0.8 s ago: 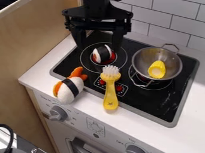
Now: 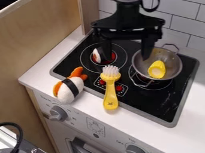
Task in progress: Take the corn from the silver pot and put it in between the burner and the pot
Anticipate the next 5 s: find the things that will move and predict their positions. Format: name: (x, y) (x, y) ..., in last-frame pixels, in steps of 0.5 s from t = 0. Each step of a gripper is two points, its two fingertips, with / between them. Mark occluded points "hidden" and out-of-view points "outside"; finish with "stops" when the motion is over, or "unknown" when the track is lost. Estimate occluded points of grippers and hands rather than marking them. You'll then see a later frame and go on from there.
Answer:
black robot gripper: (108, 60)/(145, 60) (138, 56)/(174, 56) (145, 54)/(180, 57) (139, 59)/(173, 64) (139, 59)/(172, 64) (139, 59)/(171, 65) (139, 59)/(170, 65) (138, 63)/(169, 69) (138, 67)/(169, 72) (138, 70)/(169, 75) (143, 71)/(168, 75)

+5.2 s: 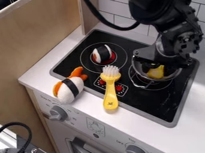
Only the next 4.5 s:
yellow toy corn: (156, 70) (155, 68) (152, 59) (148, 50) (133, 39) (127, 34) (125, 40) (125, 43) (126, 46) (126, 50)
black robot gripper: (144, 72)/(167, 76) (144, 69)/(166, 74) (140, 60)/(162, 65) (136, 51)/(159, 56) (122, 40)/(143, 45) (117, 35)/(137, 40) (116, 40)/(134, 45) (116, 43)/(134, 49) (114, 45)/(134, 51) (110, 46)/(136, 53)

